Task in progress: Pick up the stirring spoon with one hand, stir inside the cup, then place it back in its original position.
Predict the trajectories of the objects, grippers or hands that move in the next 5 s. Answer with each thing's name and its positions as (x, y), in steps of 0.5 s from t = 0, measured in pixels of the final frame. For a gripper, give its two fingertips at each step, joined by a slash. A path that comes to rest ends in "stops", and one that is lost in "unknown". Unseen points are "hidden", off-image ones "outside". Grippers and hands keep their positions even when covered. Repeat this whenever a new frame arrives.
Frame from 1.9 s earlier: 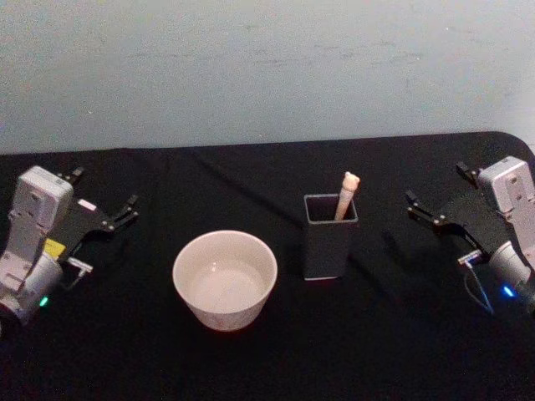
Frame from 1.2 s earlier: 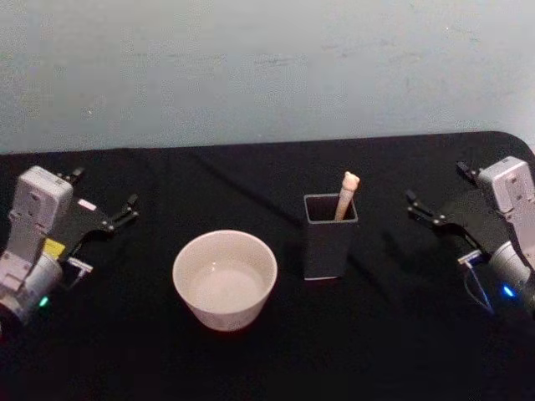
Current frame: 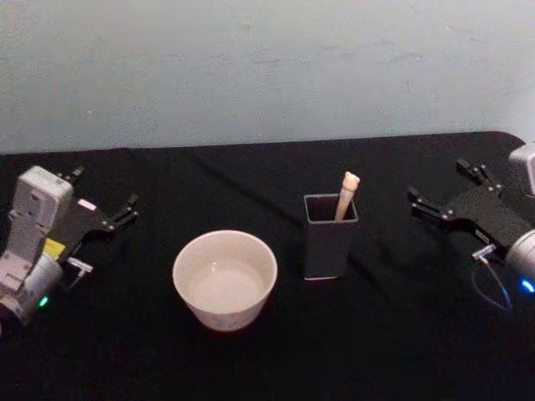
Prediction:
metal spoon with cream handle: (339, 221) (339, 221) (339, 221) (339, 221) (339, 221) (339, 221) (339, 221) (341, 220) (342, 220) (341, 203) (339, 182)
robot's right gripper: (414, 191)/(461, 165) (391, 214)/(432, 182) (353, 212)/(392, 181) (331, 199)/(371, 171) (327, 194)/(367, 169) (328, 194)/(368, 168) (330, 192)/(365, 169) (339, 186)/(356, 175) (344, 184)/(353, 178) (341, 185)/(350, 179) (342, 163)/(352, 158)

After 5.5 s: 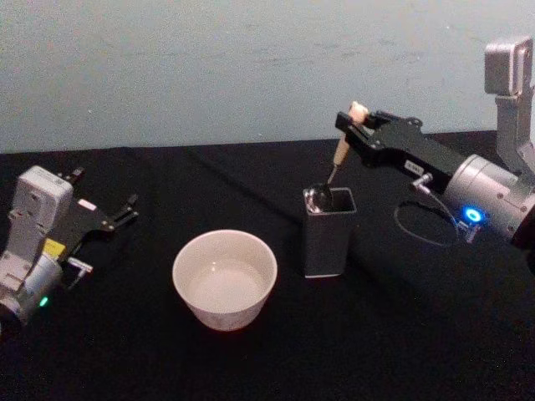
metal spoon with cream handle: (337, 161) (304, 176) (271, 191) (248, 219) (231, 257) (232, 254) (239, 241) (245, 228) (238, 254) (236, 265) (243, 254)
robot's right gripper: (344, 117)/(354, 112) (322, 86)/(331, 81) (274, 129)/(283, 123) (247, 182)/(255, 174) (226, 223)/(233, 213) (198, 231)/(205, 221) (196, 199)/(204, 190) (234, 191)/(242, 182) (244, 224)/(251, 214) (211, 235)/(218, 224) (200, 207)/(207, 198)

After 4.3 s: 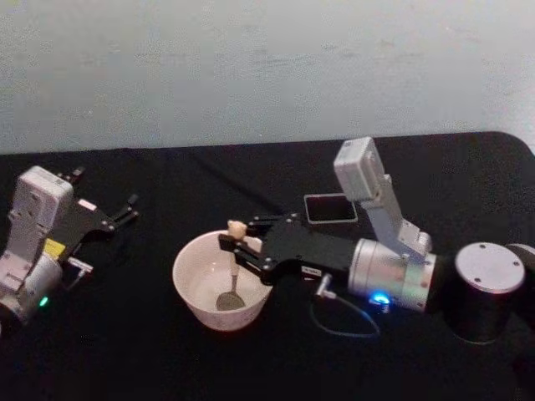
metal spoon with cream handle: (233, 269) (240, 258) (247, 247) (253, 236) (235, 248) (217, 260) (228, 243) (246, 245) (238, 264) (222, 260) (218, 246)
robot's right gripper: (227, 237)/(233, 226) (199, 221)/(206, 211) (216, 188)/(224, 179) (245, 202)/(253, 192) (238, 235)/(244, 224) (204, 233)/(211, 223) (212, 203)/(220, 194) (243, 209)/(251, 200) (233, 237)/(240, 226) (202, 235)/(209, 224) (210, 206)/(218, 197)

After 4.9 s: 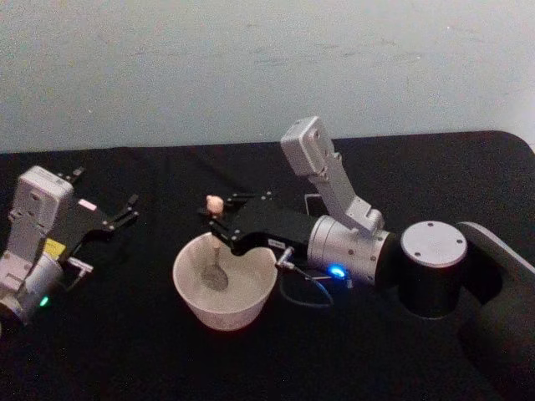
metal spoon with cream handle: (215, 245) (229, 250) (242, 256) (254, 237) (266, 211) (287, 179) (327, 151) (354, 153) (349, 173) (340, 197) (332, 216)
robot's right gripper: (204, 213)/(212, 203) (235, 210)/(243, 200) (241, 219)/(249, 209) (240, 214)/(248, 205) (255, 183)/(263, 175) (296, 129)/(305, 125) (342, 102)/(351, 99) (367, 105)/(377, 102) (357, 130)/(366, 126) (339, 163)/(348, 158) (332, 181)/(341, 176)

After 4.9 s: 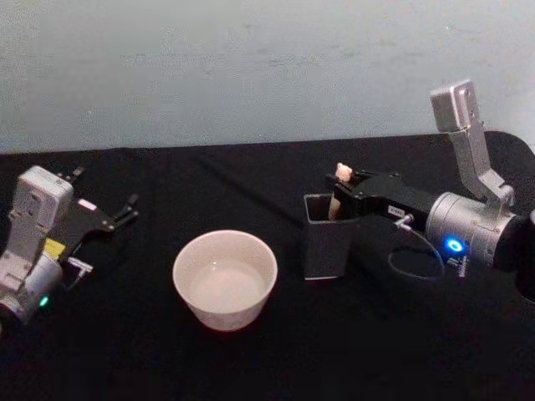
robot's right gripper: (333, 179)/(341, 174) (332, 187)/(341, 182) (337, 189)/(345, 185) (339, 189)/(348, 184) (335, 189)/(349, 182) (325, 194)/(358, 178) (325, 184)/(363, 165) (372, 114)/(421, 106) (389, 187)/(439, 175) (391, 195)/(441, 184) (391, 195)/(441, 184)

